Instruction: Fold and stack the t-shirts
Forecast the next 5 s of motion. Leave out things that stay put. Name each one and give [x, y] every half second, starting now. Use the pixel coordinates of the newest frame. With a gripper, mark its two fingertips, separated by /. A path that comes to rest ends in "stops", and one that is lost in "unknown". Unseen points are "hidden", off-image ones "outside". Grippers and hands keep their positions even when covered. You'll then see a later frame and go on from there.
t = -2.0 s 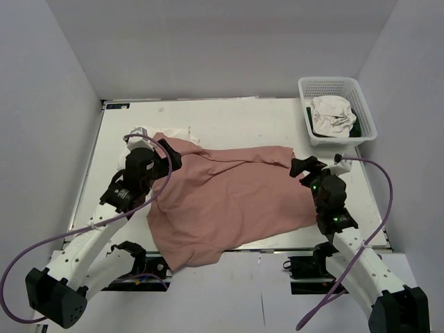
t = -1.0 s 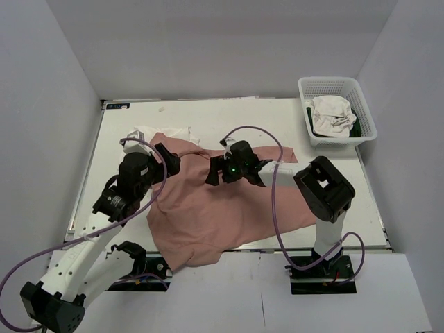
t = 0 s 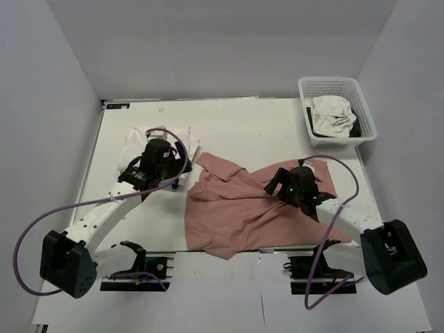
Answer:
pink printed t-shirt: [259, 209] [262, 209] [263, 209] [263, 209] [263, 209] [263, 209] [263, 209] [263, 209] [263, 209] [260, 207] [249, 201]
stack of folded shirts with white top shirt: [158, 157] [158, 157] [160, 157] [153, 144] [130, 124] [121, 119] stops
robot's left gripper: [168, 168]/[190, 163] [163, 166]/[185, 160] [148, 155]/[169, 148] [137, 145]/[156, 137] [117, 124]/[133, 115] [111, 122]/[127, 112] [123, 113]/[141, 101] [185, 158]/[202, 153] [207, 160]/[212, 159] [203, 157]/[203, 157] [161, 156]/[161, 156]
robot's right gripper: [266, 188]/[283, 196] [261, 196]/[279, 198] [255, 189]/[272, 187] [260, 184]/[278, 184] [269, 180]/[289, 182] [270, 177]/[290, 179] [280, 176]/[300, 183] [302, 174]/[321, 186] [313, 178]/[331, 192] [307, 169]/[326, 181] [301, 170]/[320, 180]

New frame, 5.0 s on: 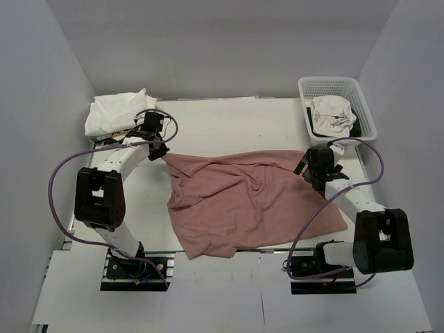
pink printed t-shirt: [249, 201] [248, 200] [248, 200] [248, 200] [245, 191] [227, 162] [222, 192] [226, 165] [237, 75] [218, 103] [223, 150]
robot's left gripper: [161, 156]/[161, 156] [158, 156]/[158, 156] [157, 158]/[157, 158] [158, 157]/[158, 157] [150, 127]/[150, 127] [88, 113]/[88, 113] outside [113, 21]/[113, 21] [121, 9]/[121, 9] [121, 109]/[121, 109] [157, 196]/[157, 196]
robot's right gripper: [301, 170]/[320, 180] [293, 162]/[309, 170] [294, 163]/[307, 169] [300, 164]/[300, 164] [321, 132]/[321, 132] [385, 121]/[385, 121] outside [351, 78]/[351, 78] [345, 27]/[345, 27] [313, 105]/[313, 105] [301, 177]/[301, 177]

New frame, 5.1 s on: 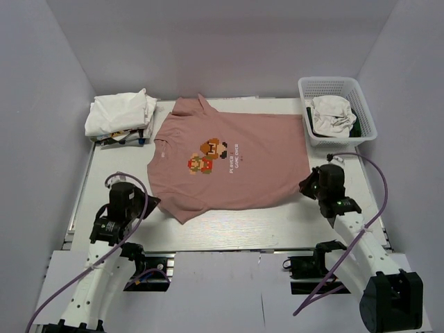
pink printed t-shirt: [225, 159] [226, 159] [227, 153] [228, 146] [228, 144] [228, 144] [227, 144] [226, 145] [224, 166] [223, 174] [223, 174]
robot's left gripper: [159, 200]/[159, 200] [166, 203]/[166, 203] [168, 163]/[168, 163] [166, 138]/[166, 138] [164, 127]/[180, 116] [162, 166]/[178, 158] [166, 168]/[179, 162] [153, 169]/[163, 163] [148, 199]/[158, 190] [146, 195]/[163, 179] [174, 200]/[192, 190]
robot's right gripper: [301, 183]/[301, 183] [304, 197]/[304, 197] [305, 177]/[305, 177] [305, 156]/[305, 156] [293, 144]/[308, 151] [278, 164]/[297, 171] [281, 166]/[299, 173] [284, 163]/[303, 170] [287, 180]/[305, 188] [285, 180]/[304, 187] [272, 185]/[290, 190]

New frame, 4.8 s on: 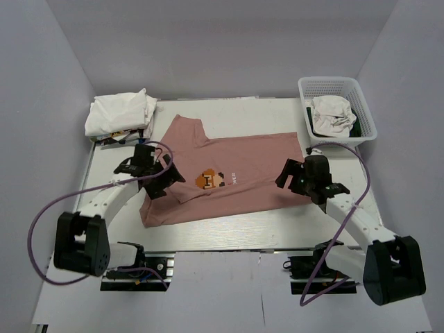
pink printed t-shirt: [223, 174] [223, 174] [223, 173] [223, 170] [223, 169] [218, 178] [219, 185] stops
robot's left gripper: [167, 193]/[184, 181] [180, 198]/[198, 189] [199, 172]/[199, 172] [194, 157]/[209, 154] [176, 175]/[196, 169] [158, 206]/[178, 197] [155, 182]/[175, 170] [160, 127]/[179, 117] [161, 126]/[179, 118] [167, 125]/[174, 122] [172, 126]/[172, 126]
robot's right gripper: [277, 181]/[295, 186] [270, 188]/[288, 193] [270, 185]/[288, 190] [270, 184]/[289, 189] [277, 186]/[297, 192] [277, 190]/[296, 197] [277, 191]/[297, 198] [279, 144]/[299, 152] [273, 132]/[293, 137] [277, 137]/[297, 142] [278, 133]/[297, 138]

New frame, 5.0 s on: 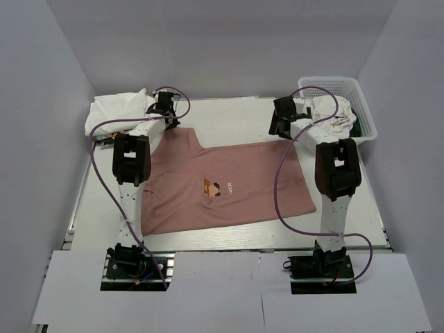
pink printed t-shirt: [219, 185] [219, 185] [219, 185] [219, 185] [219, 185] [219, 185] [220, 186] [222, 188] [223, 196] stops
robot's left gripper: [172, 126]/[172, 126] [163, 127]/[178, 124] [170, 129]/[171, 129] [169, 132]/[169, 132] [167, 131]/[167, 131] [169, 138]/[169, 138] [171, 139]/[171, 139] [167, 148]/[167, 148] [157, 171]/[157, 171] [154, 181]/[154, 181] [150, 217]/[166, 205]
robot's right gripper: [278, 133]/[297, 138] [278, 134]/[298, 139] [278, 136]/[297, 140] [275, 133]/[293, 137] [275, 138]/[292, 142] [280, 142]/[297, 146] [284, 145]/[288, 146] [289, 150]/[289, 150] [295, 160]/[295, 160] [298, 165]/[298, 165] [293, 181]/[313, 190]

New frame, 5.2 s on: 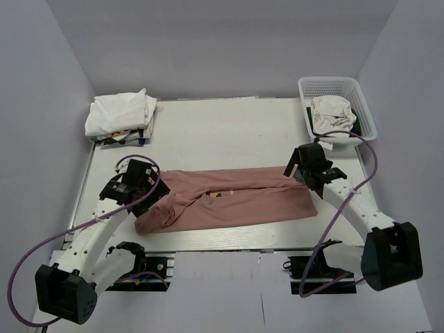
pink printed t-shirt: [224, 199] [224, 199] [223, 199] [221, 198] [219, 198] [219, 198] [219, 198] [220, 198] [221, 198] [221, 197] [222, 187]
robot's left gripper: [148, 208]/[167, 193] [154, 180]/[170, 165] [160, 184]/[176, 170] [156, 184]/[172, 169] [155, 184]/[171, 170] [155, 180]/[172, 167] [176, 199]/[195, 189] [189, 211]/[208, 205] [182, 201]/[205, 197] [166, 201]/[186, 193] [185, 158]/[204, 152]
robot's right gripper: [288, 171]/[309, 179] [204, 190]/[216, 176] [171, 210]/[175, 191] [170, 214]/[172, 196] [195, 231]/[197, 212] [221, 198]/[238, 187] [261, 175]/[281, 179] [266, 173]/[286, 178] [271, 172]/[291, 178] [267, 171]/[286, 177] [255, 189]/[274, 193]

